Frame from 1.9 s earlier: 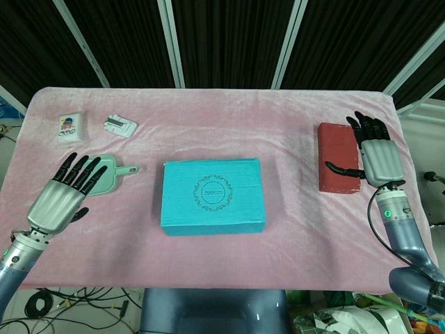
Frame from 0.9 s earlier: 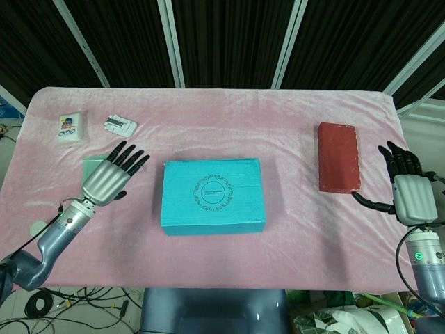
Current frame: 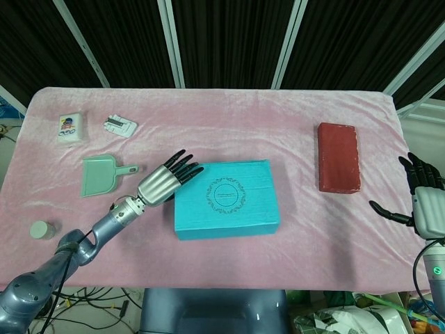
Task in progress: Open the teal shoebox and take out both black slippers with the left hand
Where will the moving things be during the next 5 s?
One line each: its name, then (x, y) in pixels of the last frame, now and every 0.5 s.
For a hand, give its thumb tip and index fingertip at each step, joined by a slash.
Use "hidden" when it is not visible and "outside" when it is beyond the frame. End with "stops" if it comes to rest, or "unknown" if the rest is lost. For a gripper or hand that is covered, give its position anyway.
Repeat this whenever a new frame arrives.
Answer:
teal shoebox: (227, 199) (234, 202) (238, 204) (243, 204) (245, 204) (247, 198) (236, 170) (231, 161) stops
left robot hand: (175, 196)/(204, 168) (181, 200)/(208, 175) (186, 202)/(211, 178) (190, 201)/(214, 179) (191, 198)/(210, 182) (188, 187)/(200, 166) (178, 163)/(183, 155) (170, 155)/(160, 141) (171, 167)/(162, 135) (185, 180)/(191, 143) (204, 183)/(216, 153)
right robot hand: (369, 202)/(399, 157) (367, 202)/(395, 157) (366, 202)/(394, 158) (368, 204)/(395, 160) (366, 205)/(392, 161) (364, 206)/(391, 161) (364, 210)/(390, 165) (365, 213)/(391, 167) (364, 215)/(389, 169) (363, 218)/(388, 172) (370, 221)/(395, 176)

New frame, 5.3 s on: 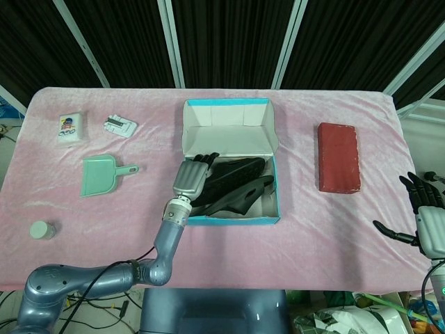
teal shoebox: (230, 162) (226, 157) (219, 153) stops
black slipper: (225, 181) (225, 174) (218, 167) (205, 155) (136, 138) (104, 147) (123, 167) stops
black slipper: (235, 198) (229, 193) (220, 188) (220, 188) (220, 188) (220, 188) (220, 188) (220, 188) (222, 189) (225, 187) (220, 177)
left robot hand: (209, 185)/(219, 154) (211, 189)/(218, 162) (200, 182)/(211, 154) (182, 171)/(196, 137) (122, 160)/(126, 122) (100, 162)/(93, 126) (129, 169)/(123, 122) (180, 188)/(178, 138) (220, 202)/(228, 159) (223, 201)/(231, 161) (217, 190)/(222, 156)

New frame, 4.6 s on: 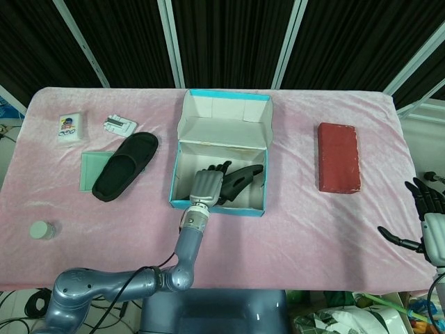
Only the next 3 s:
black slipper: (225, 186) (219, 174) (196, 166) (145, 175) (124, 195) (127, 207) (126, 207)
left robot hand: (223, 200)/(231, 161) (215, 187)/(219, 154) (186, 181)/(190, 148) (132, 196)/(135, 158) (112, 210)/(108, 165) (94, 216)/(79, 167) (60, 219)/(39, 169)
right robot hand: (378, 228)/(405, 182) (380, 227)/(407, 181) (375, 224)/(402, 178) (368, 221)/(393, 175) (364, 221)/(387, 174) (370, 223)/(391, 174) (382, 225)/(400, 174)

